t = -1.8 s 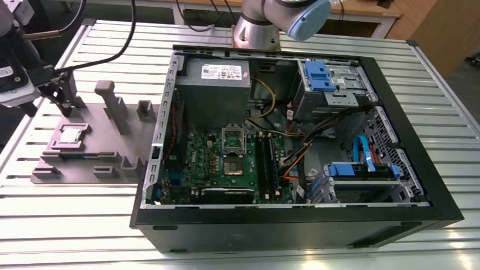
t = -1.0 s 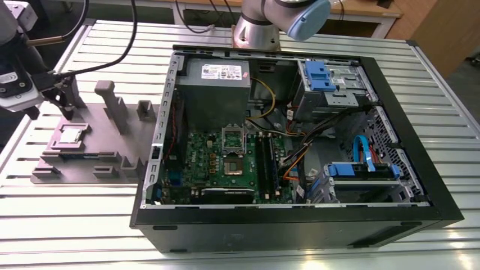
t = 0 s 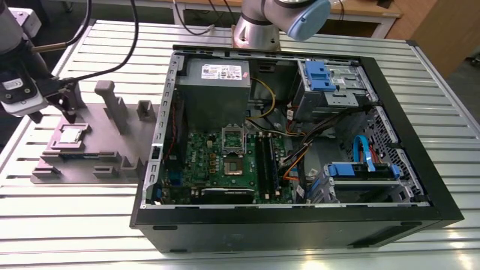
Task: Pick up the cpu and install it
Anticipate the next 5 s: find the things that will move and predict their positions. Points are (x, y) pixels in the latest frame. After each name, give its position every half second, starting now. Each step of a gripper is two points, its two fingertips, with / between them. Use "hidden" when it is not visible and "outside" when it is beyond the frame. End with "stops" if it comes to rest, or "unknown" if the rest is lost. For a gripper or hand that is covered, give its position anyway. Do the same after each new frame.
gripper: (76, 127)/(45, 128) (77, 129)/(47, 130) (78, 130)/(49, 131) (79, 131)/(49, 132) (79, 131)/(49, 132) (81, 134)/(52, 135) (84, 134)/(55, 135) (84, 135)/(56, 136) (85, 137)/(57, 138) (86, 139)/(59, 140) (87, 140)/(60, 141)

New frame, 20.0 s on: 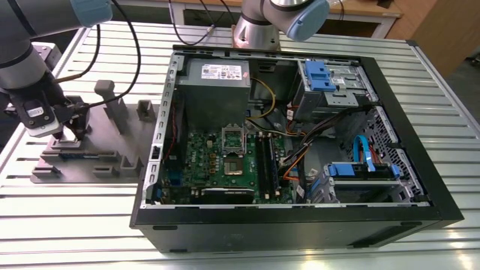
silver square CPU: (70, 135) (69, 134) (68, 132) (66, 130) (65, 129) (63, 127) (63, 126) (62, 126) stops
gripper: (84, 143)/(66, 143) (84, 142)/(66, 142) (83, 141)/(64, 141) (81, 139)/(62, 139) (80, 137)/(61, 137) (79, 136)/(59, 136) (78, 135)/(59, 135) stops

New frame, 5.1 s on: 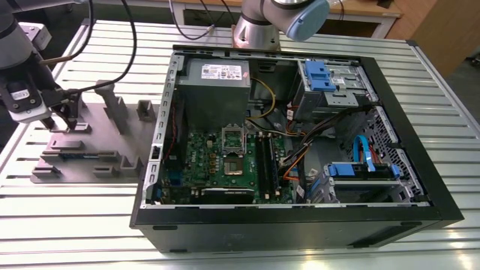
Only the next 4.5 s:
silver square CPU: (60, 123) (59, 122) (58, 121) (57, 120) (57, 119) (55, 118) stops

